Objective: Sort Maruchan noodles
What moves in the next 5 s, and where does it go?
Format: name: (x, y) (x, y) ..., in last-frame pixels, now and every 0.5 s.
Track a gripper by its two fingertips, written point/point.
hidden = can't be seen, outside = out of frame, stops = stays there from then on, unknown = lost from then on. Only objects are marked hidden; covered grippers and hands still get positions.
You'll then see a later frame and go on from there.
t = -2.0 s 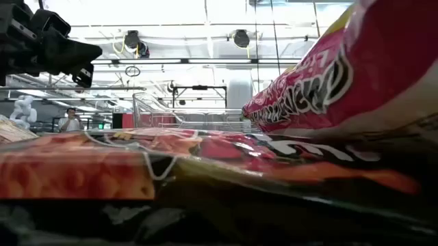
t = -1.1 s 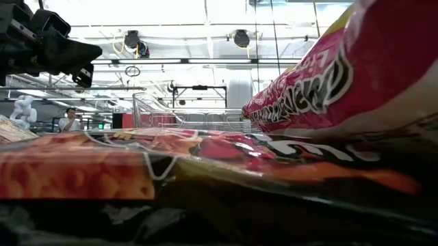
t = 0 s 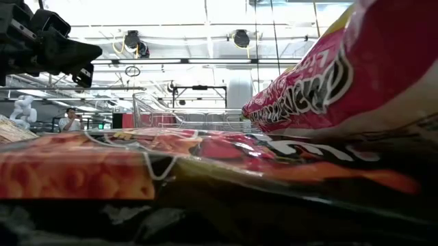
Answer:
robot's left gripper: (101, 52)/(99, 50) (101, 52)/(99, 50) (101, 52)/(99, 50) (101, 52)/(99, 50) (102, 41)/(100, 39) (102, 42)/(100, 40) (106, 46)/(105, 43) stops
robot's right gripper: (326, 59)/(325, 63) (326, 59)/(325, 63) (326, 59)/(325, 63) (326, 58)/(325, 63) (326, 57)/(325, 63) (326, 57)/(325, 63) (327, 56)/(325, 62) (329, 53)/(326, 60) (328, 49)/(327, 54) (344, 59)/(340, 65) (378, 56)/(371, 66)

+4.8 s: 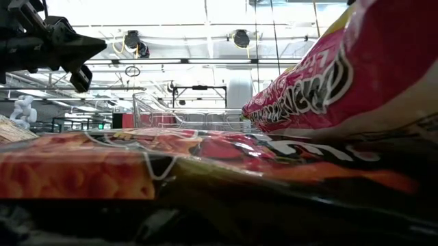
robot's right gripper: (368, 67)/(363, 74) (402, 62)/(393, 73) outside/(429, 103) outside outside outside outside outside outside outside (437, 144)/(428, 142)

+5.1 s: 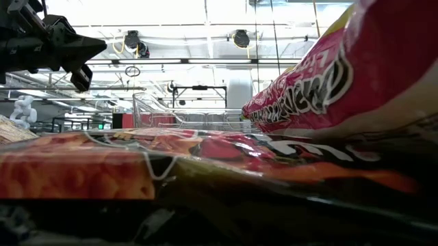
yellow Maruchan noodle packet: hidden hidden hidden hidden hidden hidden hidden (315, 56) (286, 56) (256, 65) (243, 90)
robot's right gripper: outside/(434, 148) outside/(434, 166) outside/(437, 169) (409, 155)/(409, 155) (383, 118)/(383, 118) (356, 78)/(356, 78) (332, 41)/(332, 41) (309, 14)/(309, 14) (273, 22)/(273, 22) (245, 33)/(245, 33) (232, 58)/(232, 58)

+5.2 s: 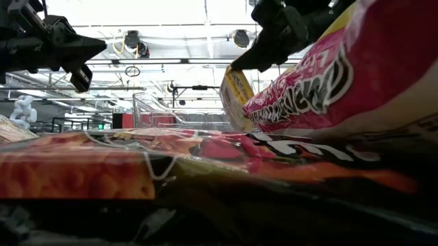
yellow Maruchan noodle packet: (238, 100) (234, 97) (231, 95) (238, 96) (248, 99) hidden hidden hidden hidden hidden hidden
robot's right gripper: (230, 69)/(230, 69) (225, 69)/(225, 69) (227, 54)/(227, 54) (247, 50)/(247, 50) (249, 60)/(249, 60) (258, 72)/(258, 72) (277, 90)/(277, 90) (283, 99)/(283, 99) (283, 101)/(283, 101) (283, 101)/(281, 103) (282, 103)/(280, 105)

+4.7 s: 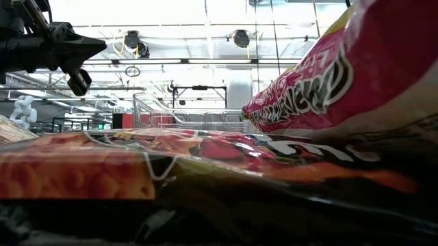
metal wire basket: (202, 122) (204, 122) (211, 121) stops
robot's right gripper: (282, 103)/(280, 105) (284, 103)/(282, 106) (304, 101)/(301, 104) (300, 93)/(298, 95) (303, 67)/(303, 69) (321, 66)/(320, 65) (353, 88)/(350, 86) (352, 112)/(348, 110) (339, 128)/(337, 126) (336, 139)/(334, 138) (339, 147)/(337, 145)

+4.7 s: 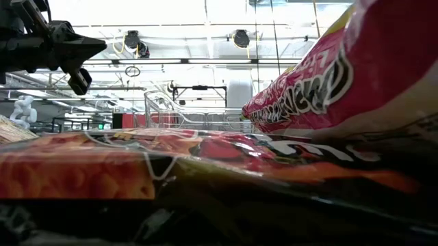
yellow Maruchan noodle packet: hidden hidden hidden hidden hidden hidden hidden hidden (305, 77) (288, 66) (259, 46)
robot's right gripper: (339, 143)/(337, 142) (338, 149)/(336, 148) (339, 154)/(337, 152) (334, 155)/(333, 154) (333, 155)/(333, 154) (333, 134)/(333, 134) (331, 111)/(331, 111) (326, 95)/(326, 95) (313, 65)/(313, 65) (288, 38)/(288, 38) (255, 12)/(255, 12)

